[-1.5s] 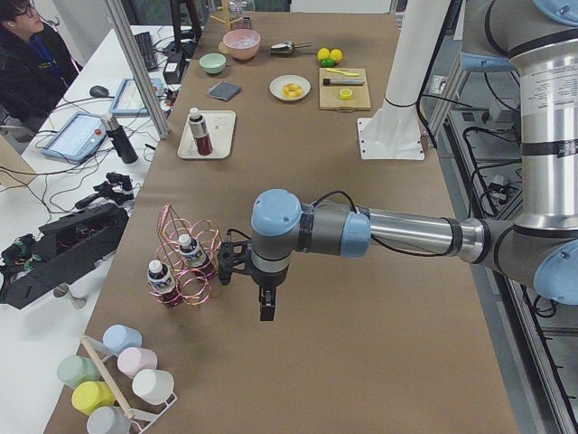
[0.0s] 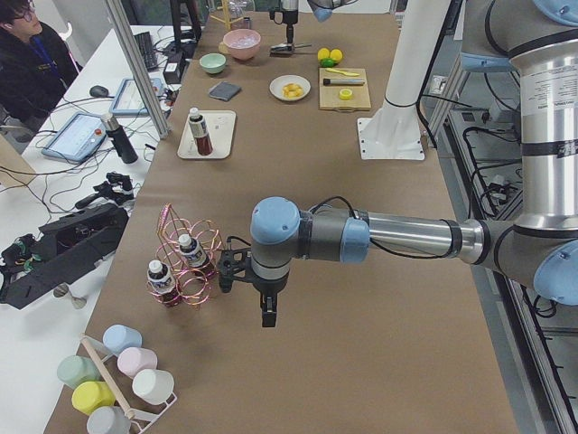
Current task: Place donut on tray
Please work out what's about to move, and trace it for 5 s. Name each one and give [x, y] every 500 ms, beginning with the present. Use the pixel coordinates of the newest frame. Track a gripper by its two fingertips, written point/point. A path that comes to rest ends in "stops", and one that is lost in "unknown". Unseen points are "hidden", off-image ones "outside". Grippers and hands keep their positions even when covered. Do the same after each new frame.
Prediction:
white plate with yellow donut: [290, 88] [290, 88] [290, 88] [290, 88] [289, 89] [288, 91] [264, 96] [238, 101] [226, 109] [218, 119] [210, 128]
right gripper: [290, 46]/[290, 42] [291, 57]/[291, 54] [291, 69]/[291, 65] [292, 80]/[292, 76] [291, 80]/[291, 76] [290, 80]/[290, 77] [269, 85]/[269, 82] [246, 90]/[246, 87] [233, 97]/[234, 94] [223, 104]/[224, 101] [214, 110]/[216, 107]

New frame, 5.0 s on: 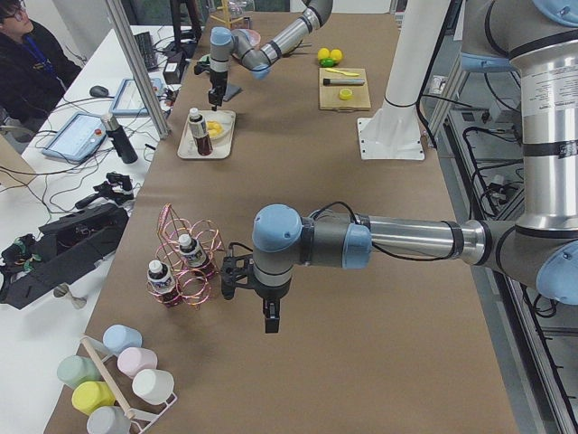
right gripper: [214, 110]/[216, 108] [212, 105]/[218, 100] [218, 93]/[225, 87] [234, 70]/[240, 64] [255, 46]/[258, 41] [269, 33]/[270, 29] outside outside outside outside outside

